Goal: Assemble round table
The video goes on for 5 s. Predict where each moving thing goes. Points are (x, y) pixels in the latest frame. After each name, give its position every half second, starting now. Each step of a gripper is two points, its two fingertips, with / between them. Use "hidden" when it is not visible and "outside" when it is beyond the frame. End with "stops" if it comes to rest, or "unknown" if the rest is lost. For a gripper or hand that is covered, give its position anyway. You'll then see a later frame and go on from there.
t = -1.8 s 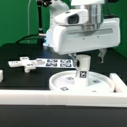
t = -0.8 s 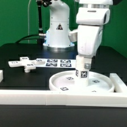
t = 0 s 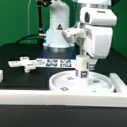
gripper: (90, 69)/(83, 62) (87, 69)/(79, 62) (75, 67)/(73, 65) (73, 66)/(73, 66) (72, 68)/(71, 64) (78, 69)/(75, 62) (85, 69)/(81, 62) (85, 69)/(81, 63) (82, 68)/(82, 64) (79, 67)/(87, 65) (77, 67)/(89, 65)

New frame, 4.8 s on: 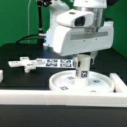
gripper: (78, 67)/(88, 65) (75, 66)/(89, 66) (75, 65)/(89, 67) (76, 65)/(88, 67) (79, 64)/(86, 68) (79, 64)/(86, 69) (81, 61)/(99, 65) (78, 59)/(96, 61) (71, 58)/(90, 59) (60, 55)/(79, 54) (52, 55)/(70, 54)

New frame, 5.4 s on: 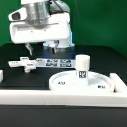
gripper: (34, 55)/(52, 54) (35, 55)/(53, 54) (30, 55)/(47, 56) (29, 55)/(46, 56) (20, 55)/(37, 56) (19, 57)/(36, 58) (18, 58)/(34, 59) (18, 60)/(35, 61) (18, 61)/(35, 63) (20, 61)/(37, 63) (20, 62)/(37, 63)

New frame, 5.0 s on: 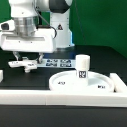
white cross-shaped table base: (27, 64) (27, 64) (28, 64) (38, 63) (59, 49) (71, 43) (76, 42) (84, 38) (86, 39) (86, 41) (85, 44)
gripper: (20, 62)/(37, 63) (20, 63)/(36, 64) (21, 64)/(32, 64) (32, 62)/(44, 63) (54, 48)/(65, 48) (63, 44)/(75, 44) (74, 39)/(88, 39) (77, 38)/(91, 38) (79, 39)/(94, 38) (79, 41)/(94, 41) (78, 44)/(94, 44)

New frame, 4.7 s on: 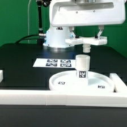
white cross-shaped table base: (86, 42) (84, 45) (83, 48) (83, 51) (82, 54) stops
gripper: (79, 42)/(95, 41) (77, 45)/(93, 45) (75, 47)/(91, 47) (75, 50)/(91, 51) (74, 54)/(90, 54) (74, 54)/(90, 54) (75, 54)/(90, 54) (76, 53)/(90, 55) (78, 54)/(87, 55) (80, 53)/(86, 55) (83, 53)/(83, 56)

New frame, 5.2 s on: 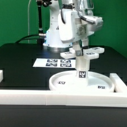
gripper: (85, 53)/(81, 56) (87, 52)/(78, 56) (87, 46)/(80, 50) (90, 44)/(93, 47) (88, 45)/(101, 46) (85, 46)/(104, 45) (85, 46)/(107, 45) (79, 47)/(98, 45) (79, 49)/(89, 46) (80, 51)/(85, 48) (80, 54)/(87, 51)

